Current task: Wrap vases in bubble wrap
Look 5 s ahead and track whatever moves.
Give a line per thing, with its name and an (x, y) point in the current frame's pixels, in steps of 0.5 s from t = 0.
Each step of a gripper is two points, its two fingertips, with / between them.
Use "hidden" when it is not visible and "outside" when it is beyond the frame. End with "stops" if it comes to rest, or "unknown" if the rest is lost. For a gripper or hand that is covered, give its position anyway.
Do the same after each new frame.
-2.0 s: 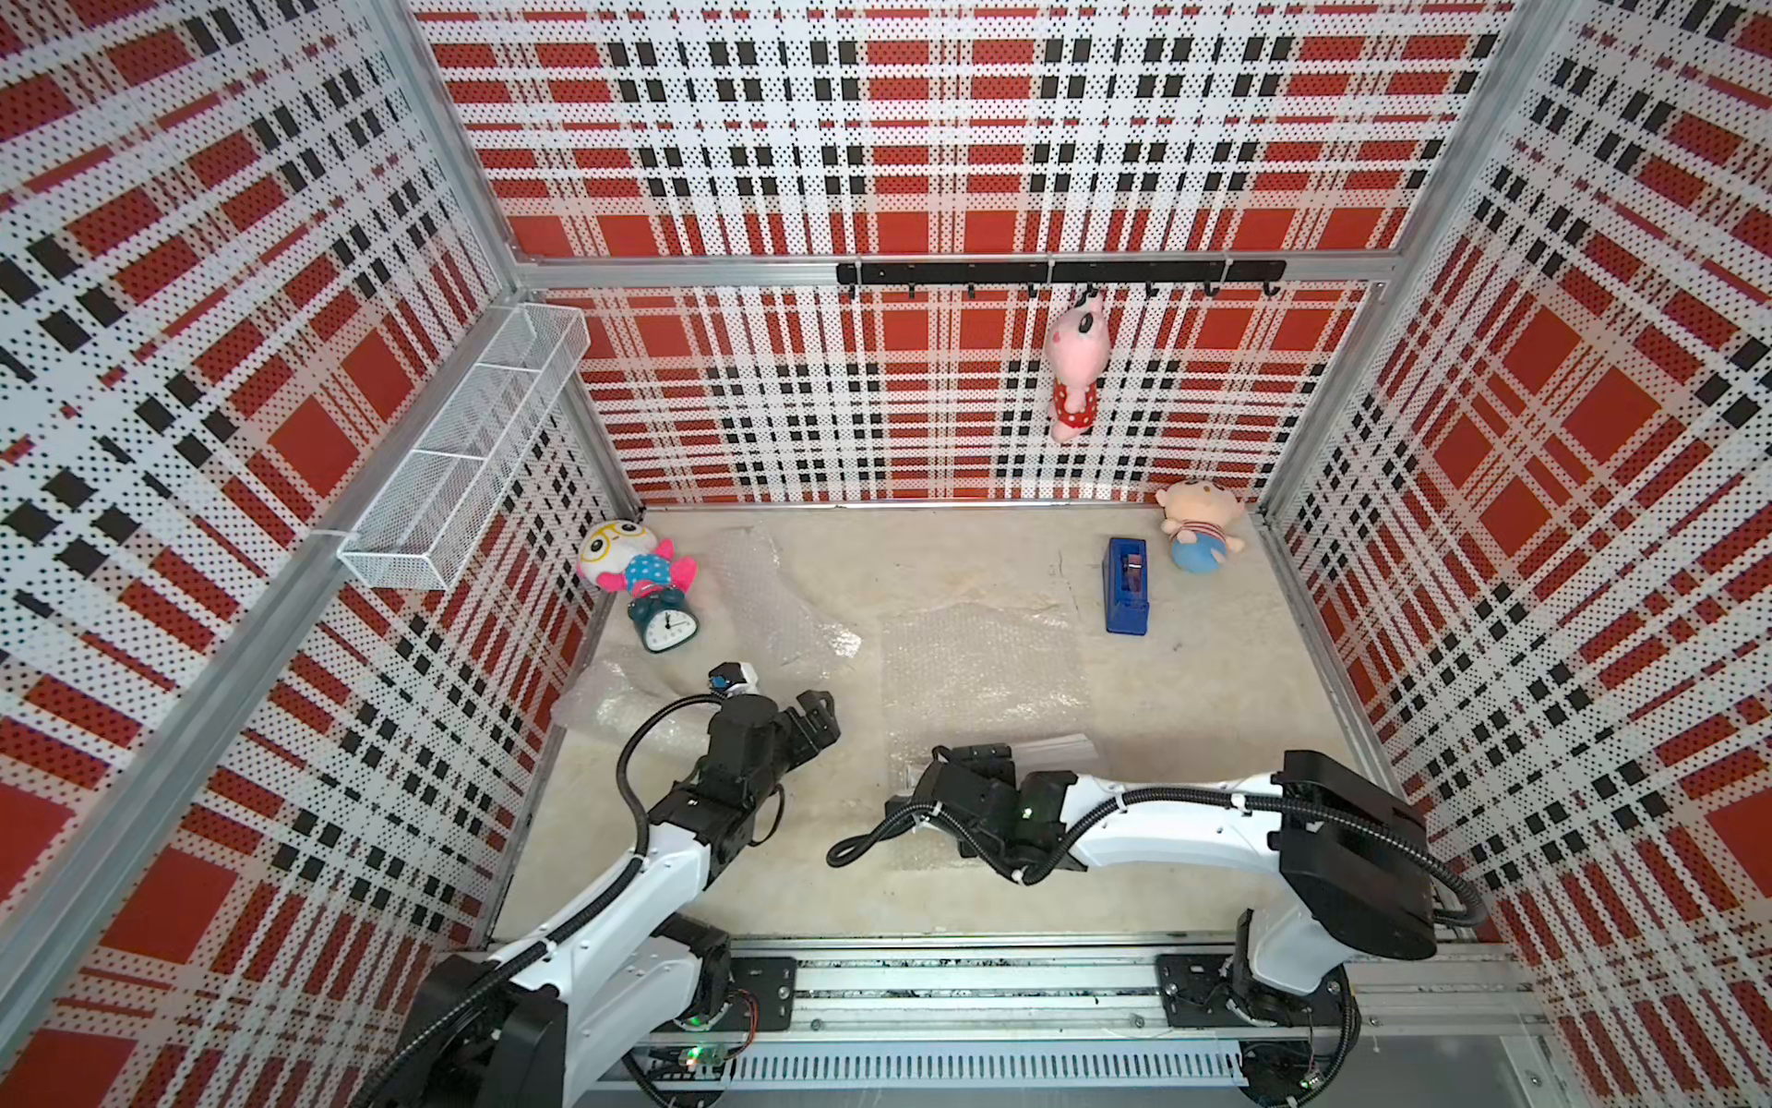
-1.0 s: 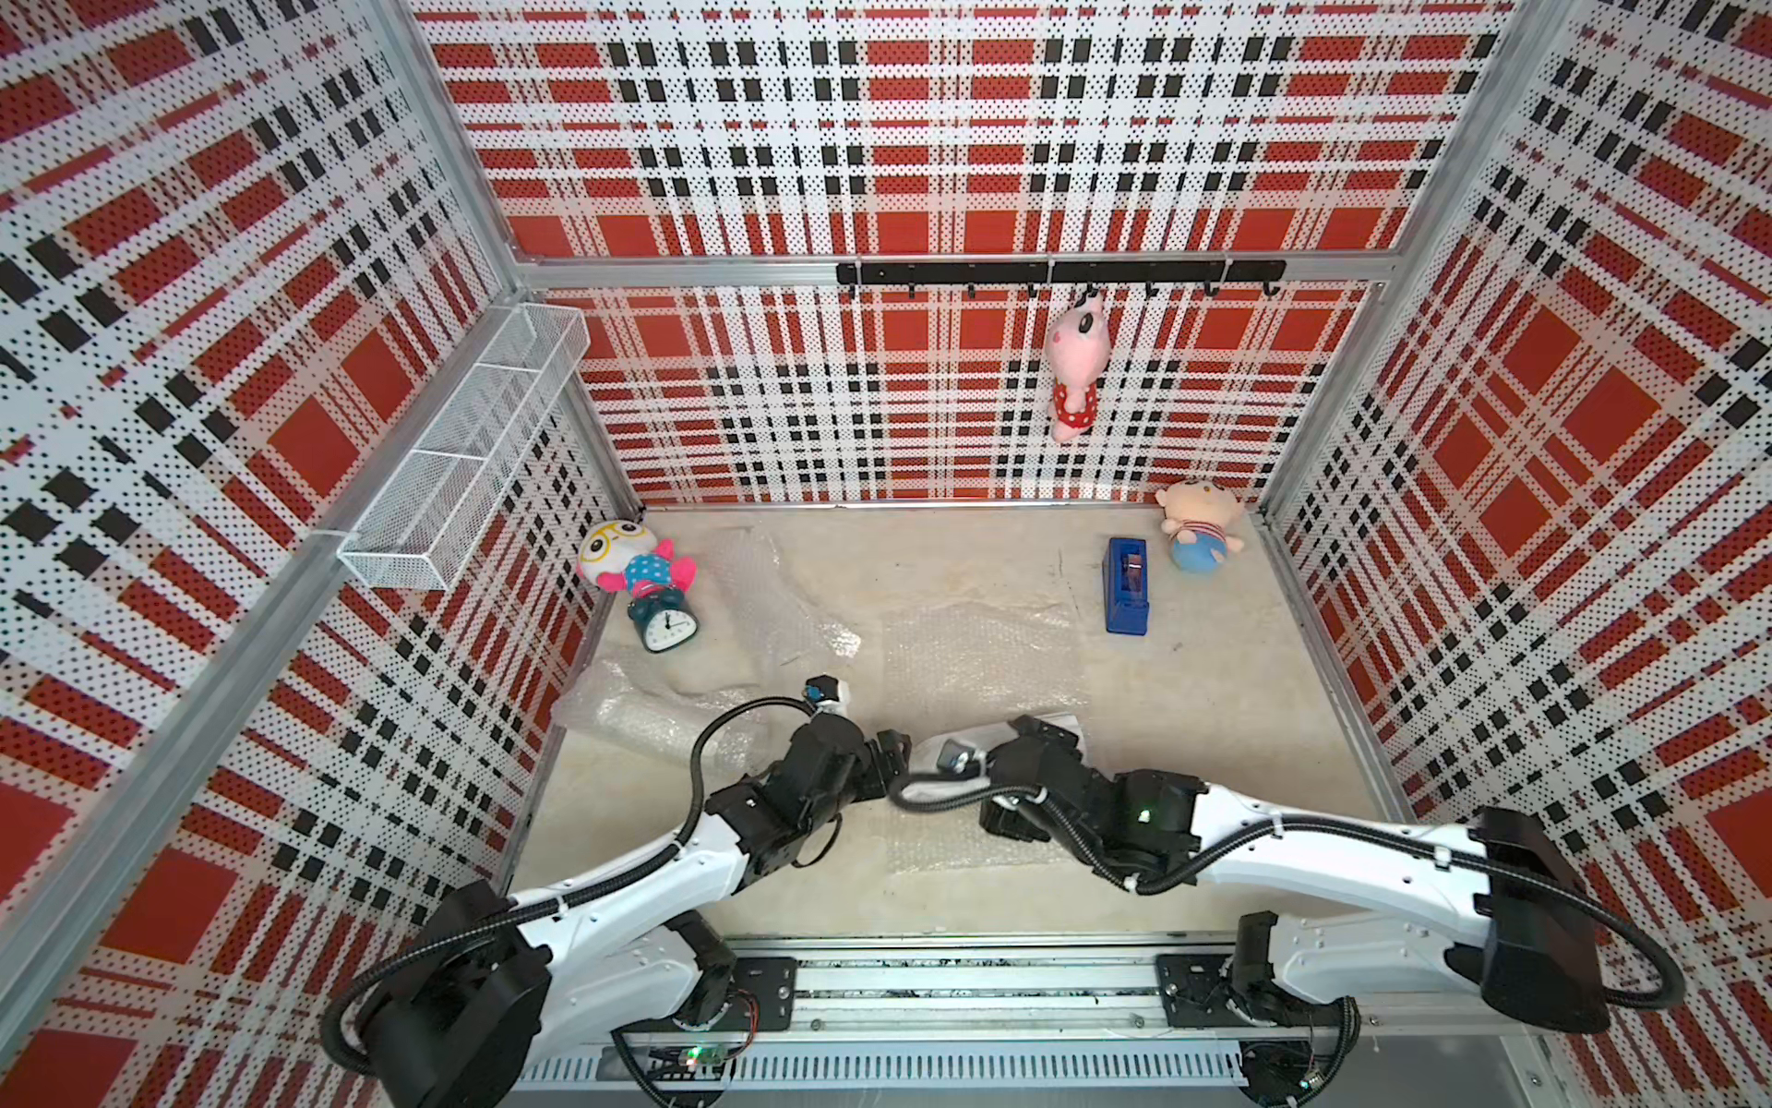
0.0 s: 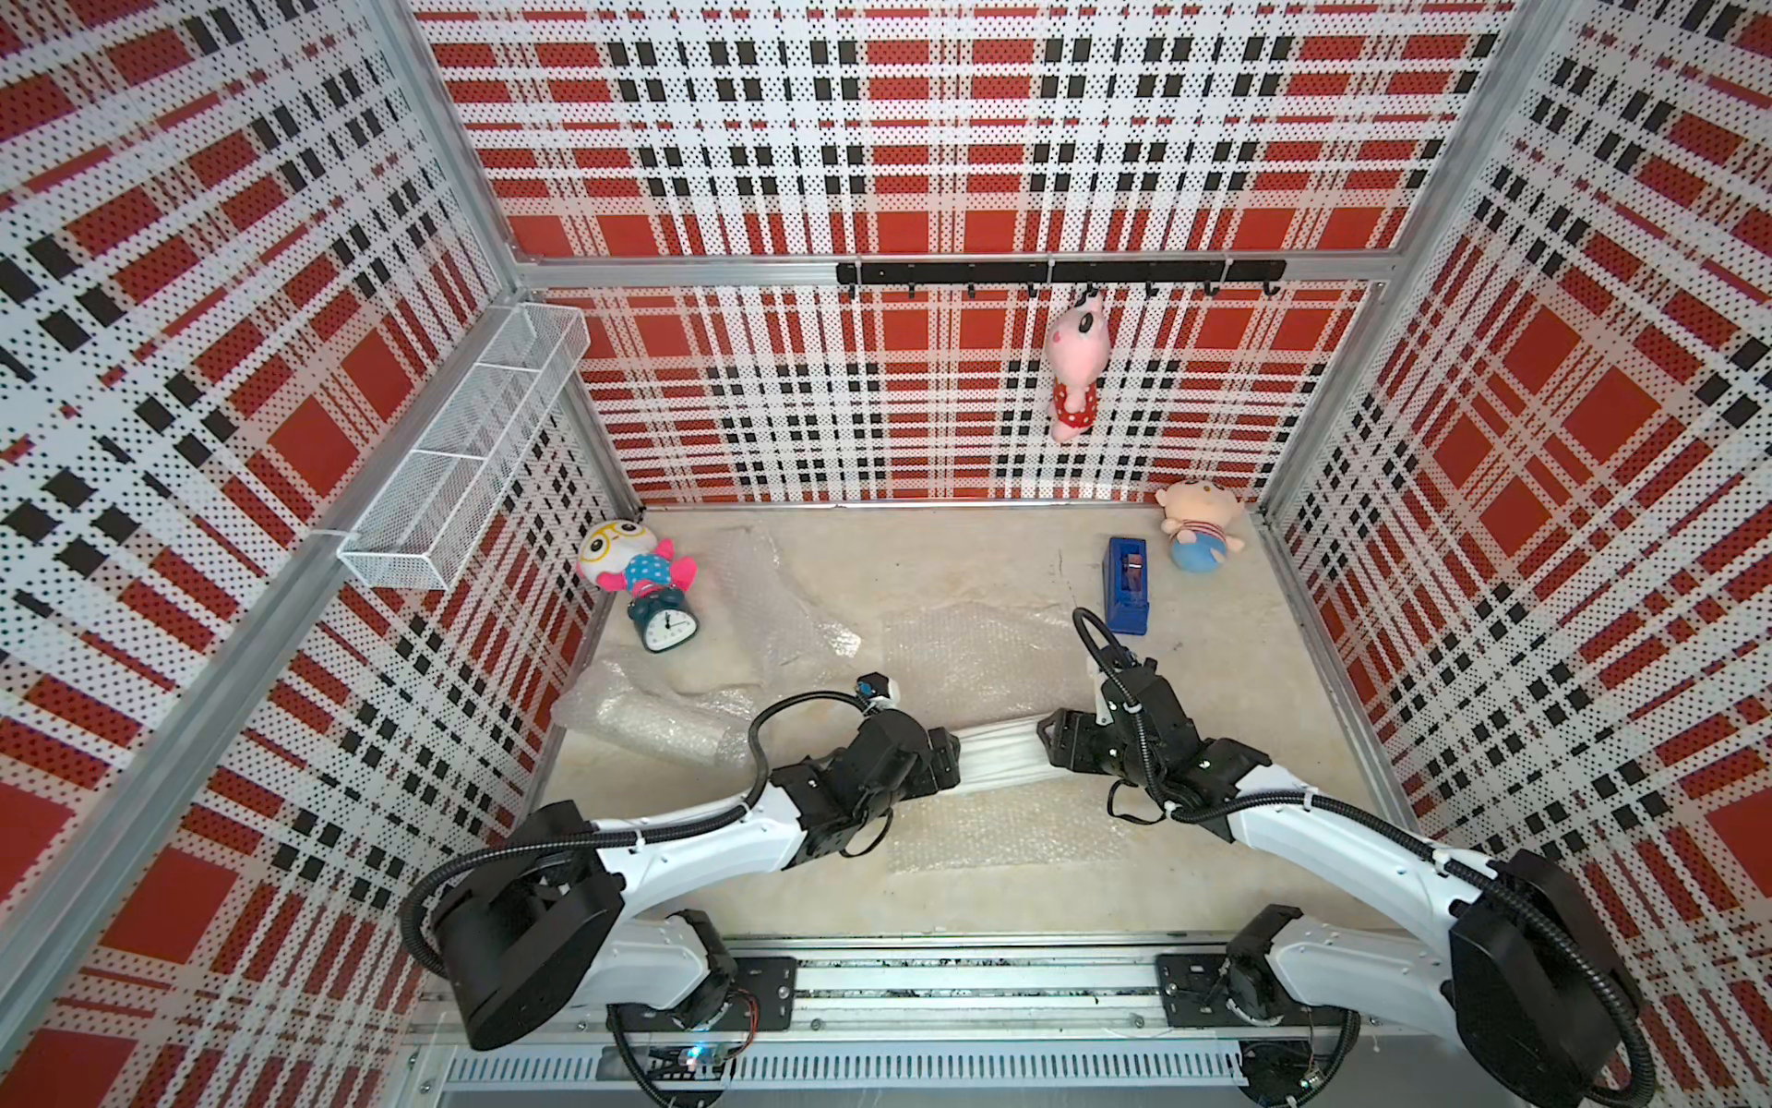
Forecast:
robot's left gripper: (901, 755)/(957, 743) (911, 757)/(970, 748) (919, 761)/(979, 755) (916, 764)/(980, 756) (852, 729)/(910, 705) (811, 719)/(865, 691) (819, 725)/(874, 699) (853, 730)/(912, 713) (879, 717)/(940, 708) (878, 724)/(940, 716) (856, 699)/(920, 686)
robot's right gripper: (1041, 726)/(1083, 731) (1049, 734)/(1084, 737) (1058, 749)/(1096, 750) (1046, 744)/(1104, 742) (988, 823)/(1032, 786) (1004, 889)/(1030, 853) (1010, 863)/(1023, 846) (1017, 831)/(1019, 829) (1014, 794)/(1018, 791) (1013, 769)/(1025, 759) (1006, 747)/(1029, 729)

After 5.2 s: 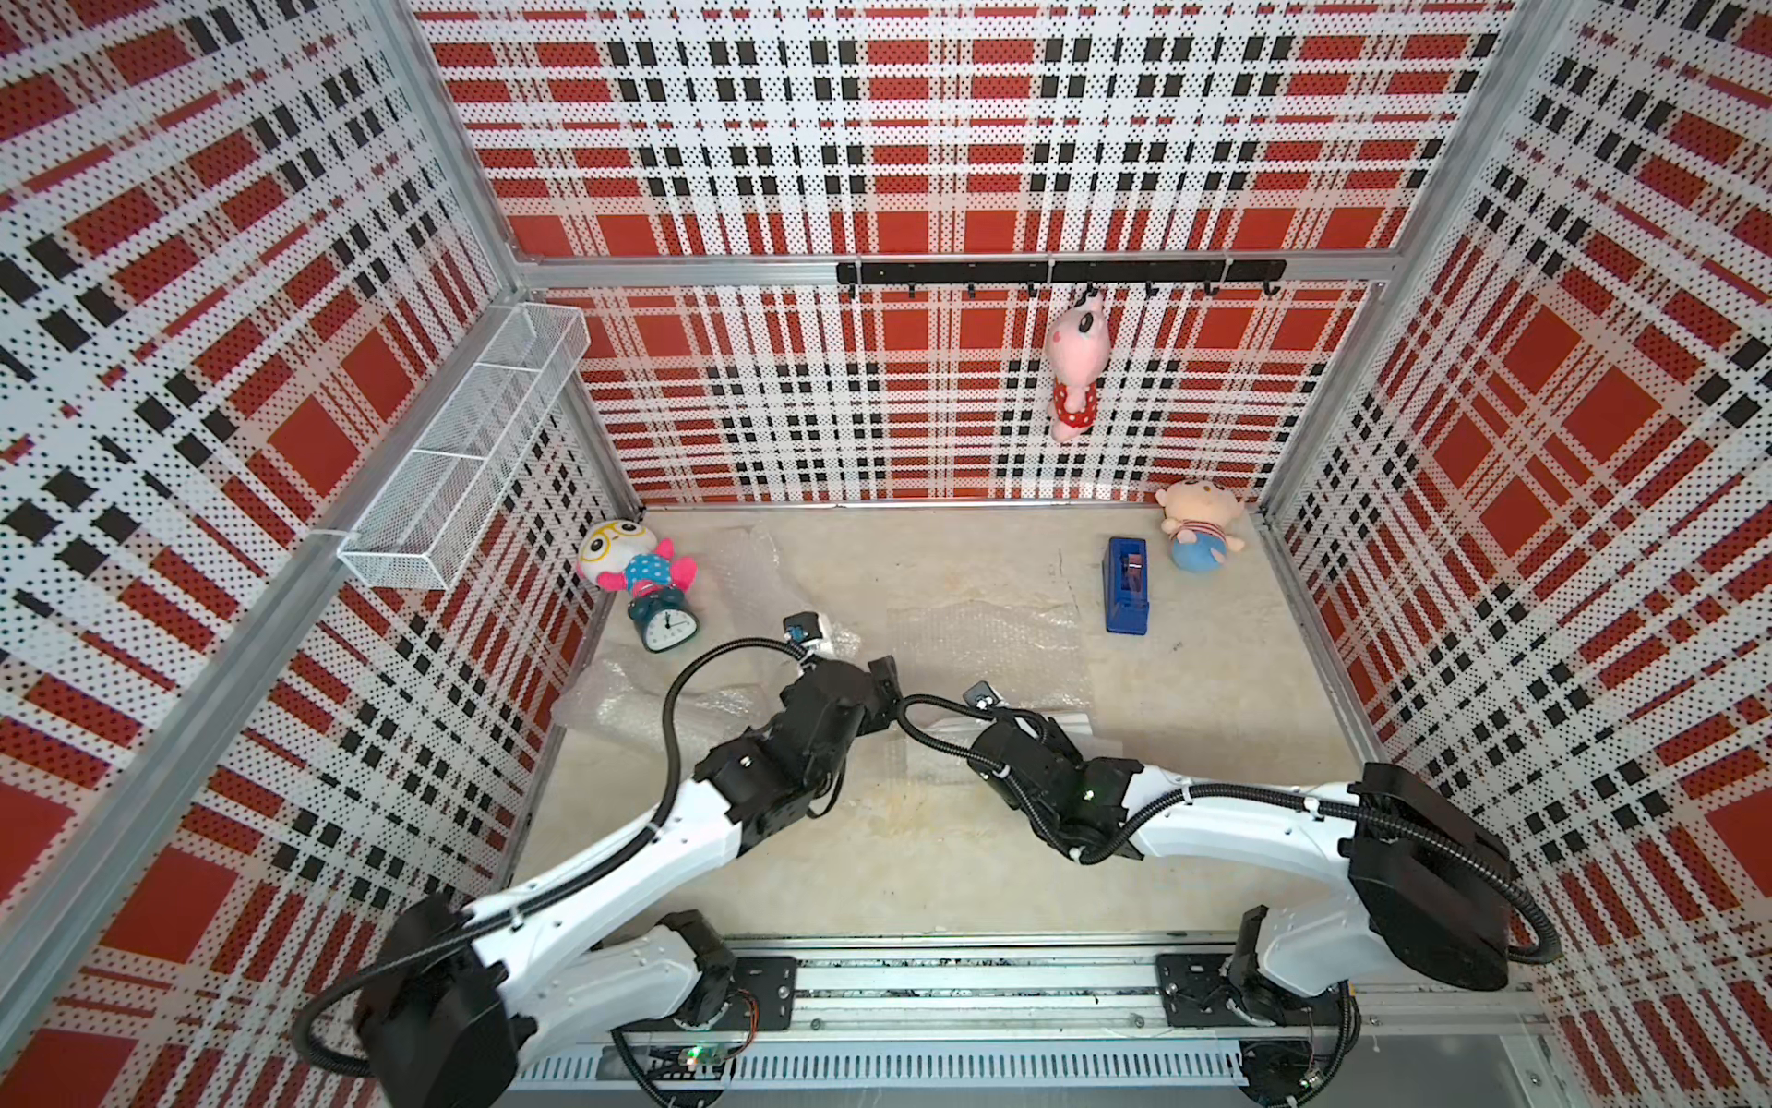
white ribbed vase: (1000, 742) (1000, 738) (1000, 733) (1000, 730) (998, 725) (994, 720) (987, 712) (981, 709) (970, 707) (957, 720) (955, 748)
clear bubble wrap sheet: (991, 692) (994, 690) (996, 688) (997, 685) (995, 683) (991, 679) (985, 677) (980, 678) (970, 685) (958, 708) (958, 740)
robot's left gripper: (833, 679)/(893, 663) (888, 744)/(945, 737) (885, 741)/(947, 728) (885, 736)/(946, 721) (883, 731)/(943, 716) (881, 724)/(941, 709) (871, 709)/(929, 692) (842, 695)/(901, 673) (806, 692)/(864, 663) (836, 708)/(892, 683) (864, 700)/(920, 678)
robot's right gripper: (1004, 737)/(1027, 720) (997, 716)/(1022, 701) (993, 708)/(1021, 692) (1002, 701)/(1051, 667) (994, 765)/(1015, 696) (1004, 772)/(1012, 703) (1003, 752)/(1009, 686) (1001, 739)/(1006, 679) (976, 734)/(990, 679) (945, 737)/(978, 695) (921, 744)/(959, 723)

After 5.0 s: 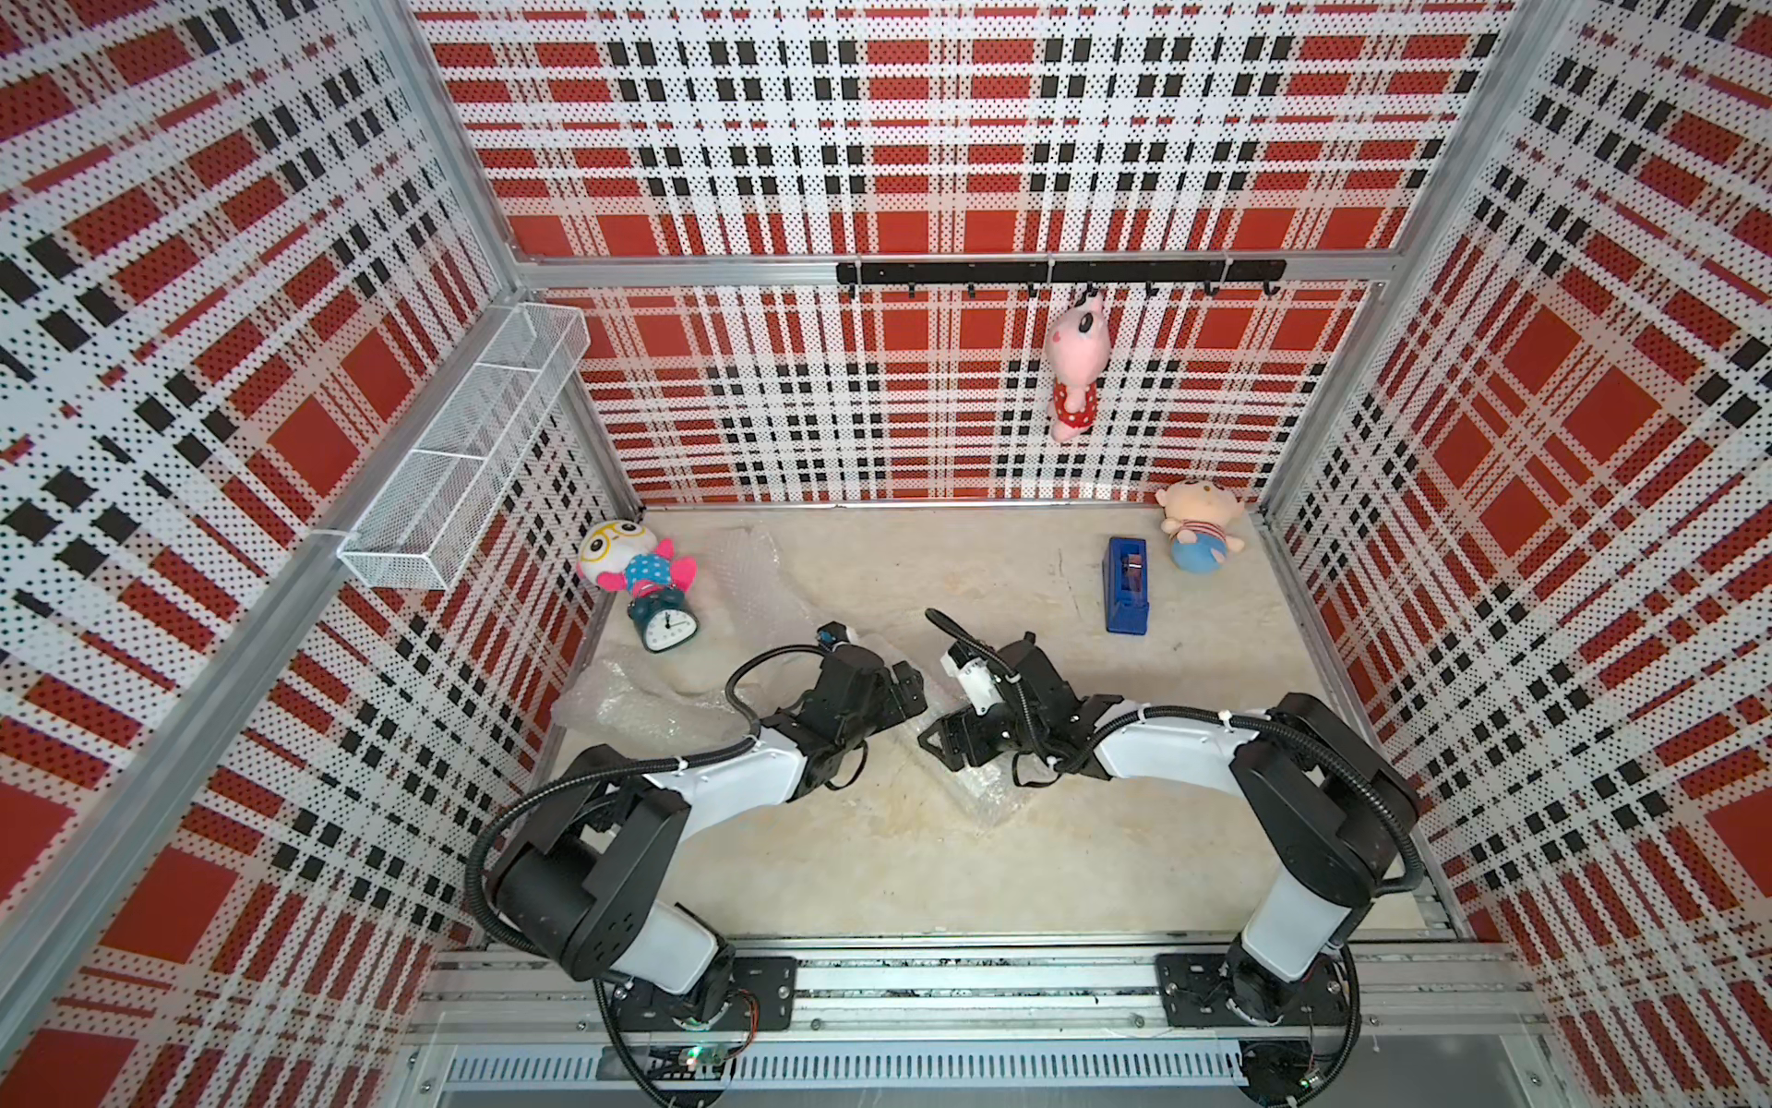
robot's left gripper: (864, 700)/(920, 678) (881, 692)/(938, 672) (888, 690)/(945, 670) (893, 688)/(949, 669) (900, 683)/(957, 665) (904, 682)/(961, 664) (915, 657)/(974, 640) (898, 681)/(961, 665) (918, 687)/(973, 673) (938, 674)/(989, 669) (947, 671)/(998, 671)
robot's right gripper: (921, 744)/(959, 723) (928, 733)/(965, 726) (934, 729)/(975, 721) (953, 733)/(1003, 719) (953, 763)/(1011, 733) (952, 761)/(1007, 736) (974, 751)/(1017, 747) (967, 746)/(1000, 751) (963, 744)/(998, 753) (1020, 715)/(1063, 723) (1054, 711)/(1079, 722)

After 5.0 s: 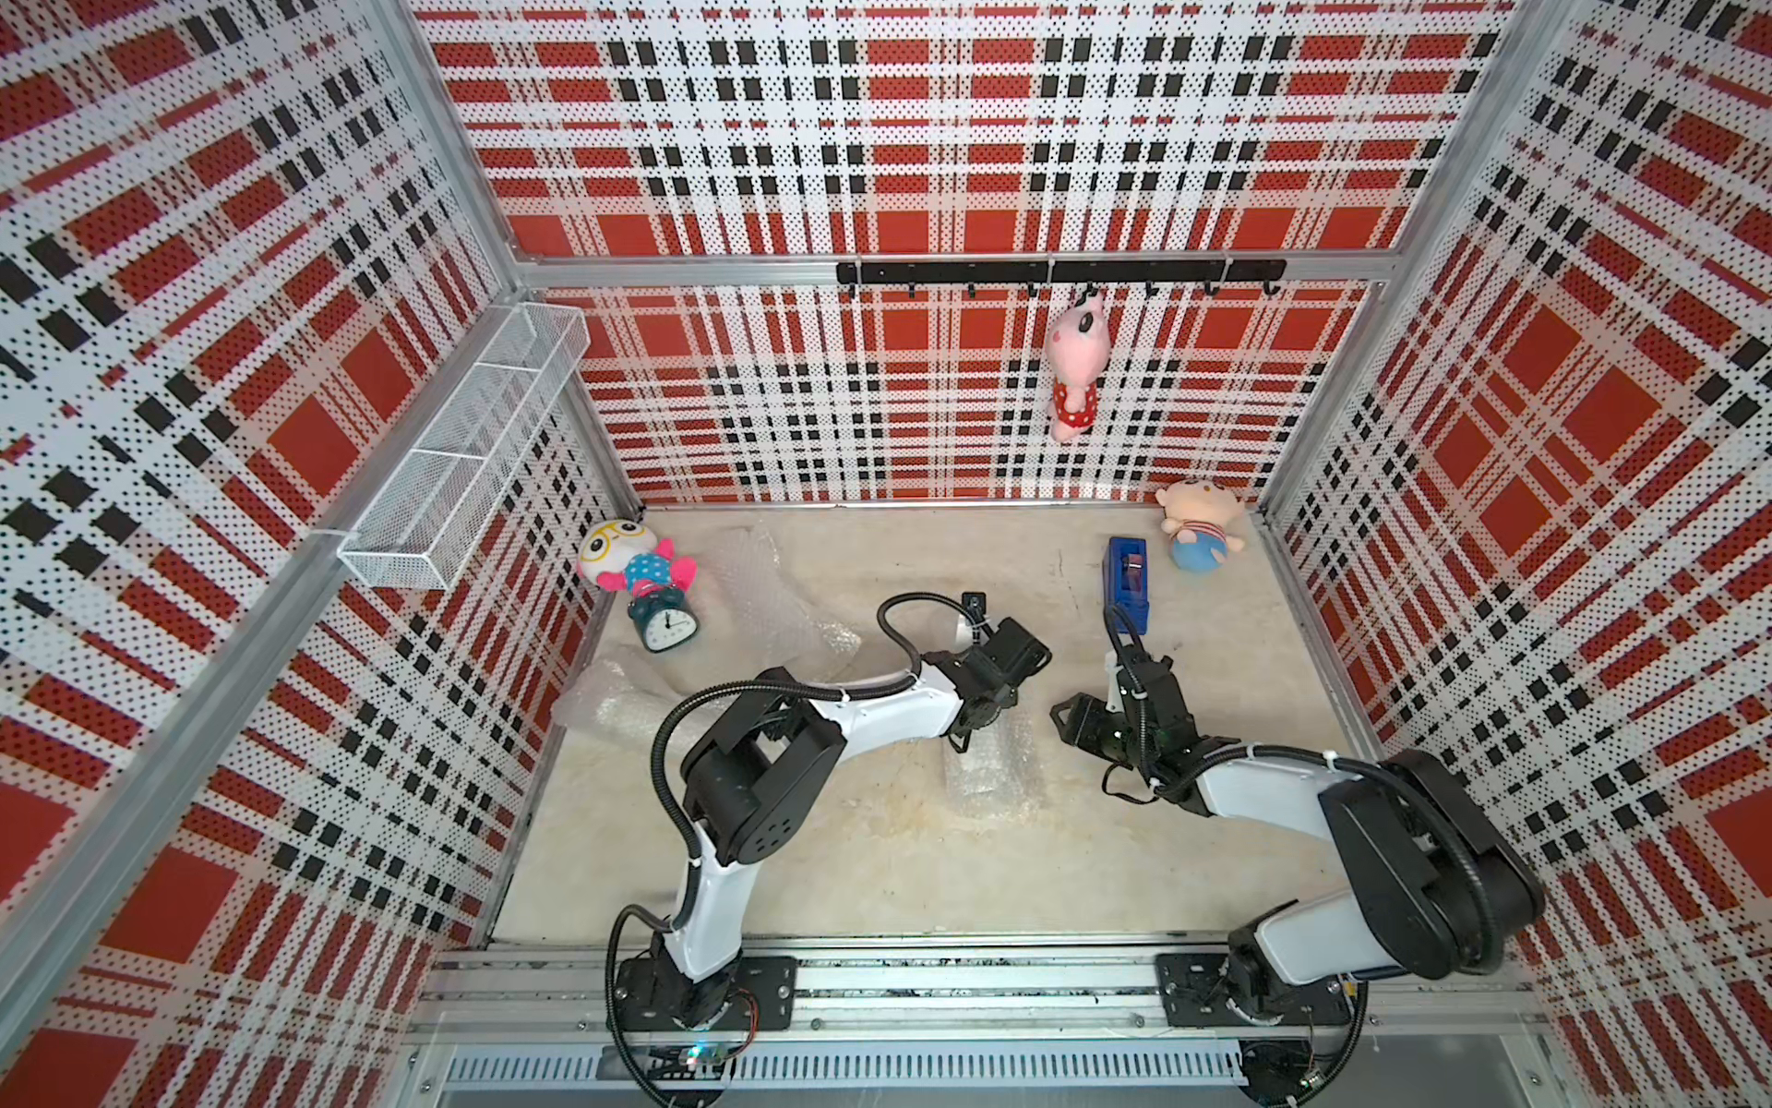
white ribbed vase: (983, 737) (983, 737) (977, 737) (965, 737) (961, 737) stops
robot's right gripper: (1054, 711)/(1079, 722) (1022, 691)/(1039, 698) (997, 691)/(1009, 695) (989, 691)/(1001, 695) (985, 691)/(997, 694) (983, 694)/(995, 696) (1006, 669)/(1023, 674) (1015, 667)/(1031, 672) (984, 669)/(996, 672) (975, 667)/(985, 669) (973, 668)/(977, 668)

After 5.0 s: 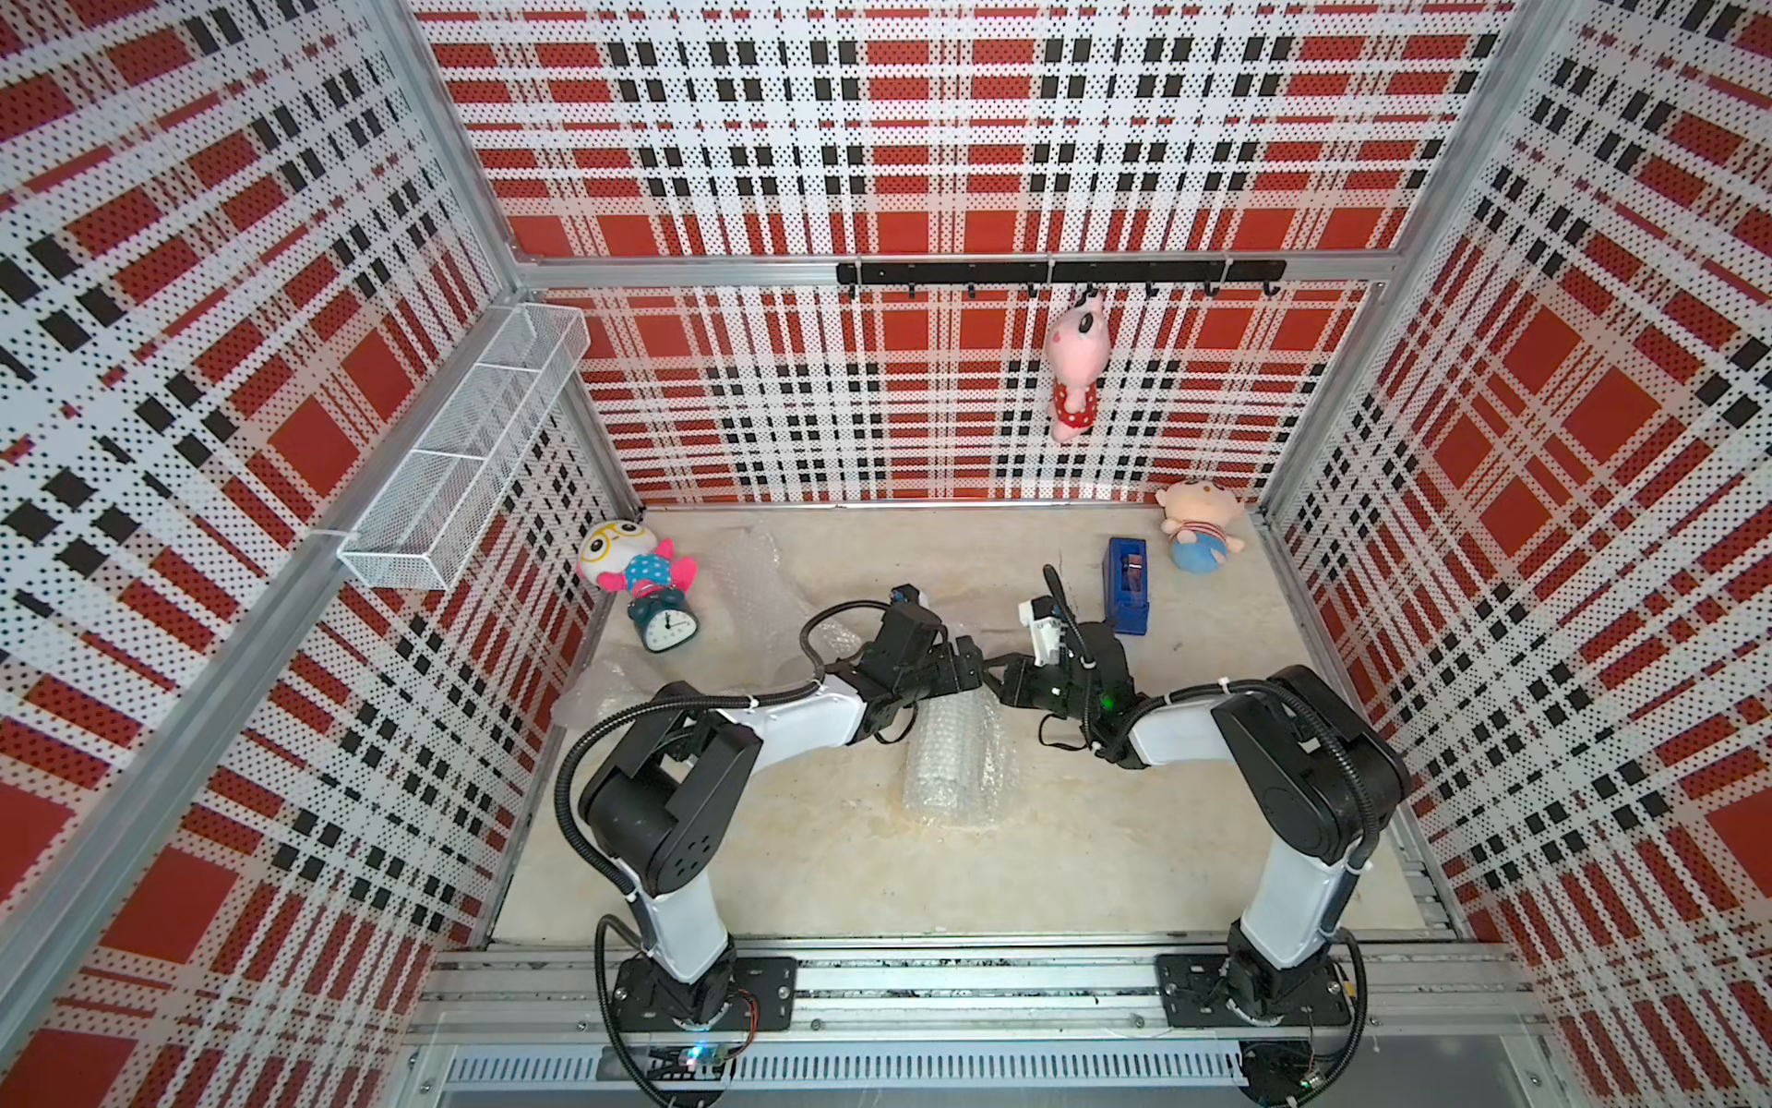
robot's right gripper: (973, 668)/(977, 668) (965, 673)/(968, 673) (962, 673)/(966, 673) (991, 645)/(1008, 644) (1040, 655)/(1058, 659) (1135, 576)/(1154, 585) (1139, 577)/(1151, 585) (1133, 583)/(1140, 590) (1130, 582)/(1134, 586) (1128, 578)/(1128, 579) (1140, 597)/(1140, 598)

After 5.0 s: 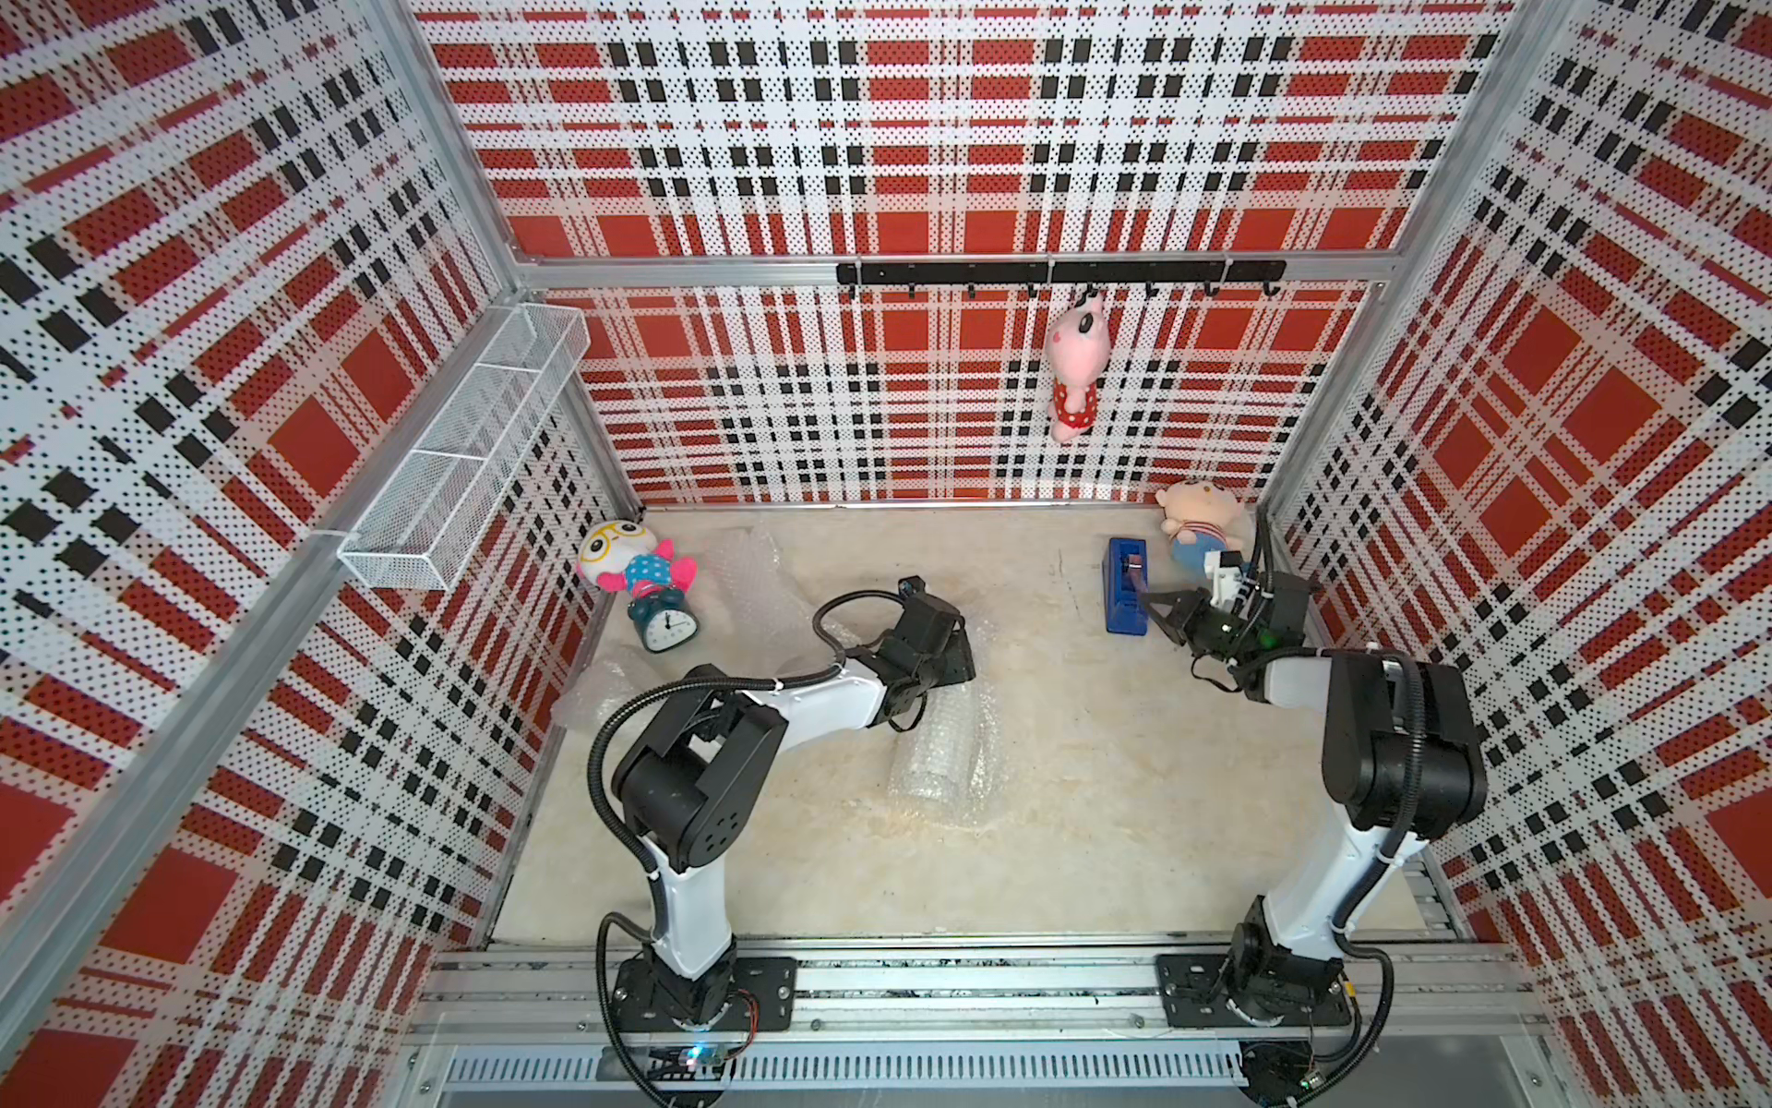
piece of clear tape: (1138, 596) (1132, 637) (1113, 640) (1083, 656) (1056, 675) (1002, 688) (988, 714) stops
robot's right gripper: (1140, 597)/(1140, 598) (1133, 640)/(1134, 641) (1111, 634)/(1112, 635) (1098, 649)/(1099, 650) (1063, 665)/(1063, 666) (1009, 686)/(1010, 686) (990, 719)/(991, 718) (977, 710)/(977, 710) (971, 714)/(972, 713) (978, 707)/(986, 698) (999, 712)/(1008, 707)

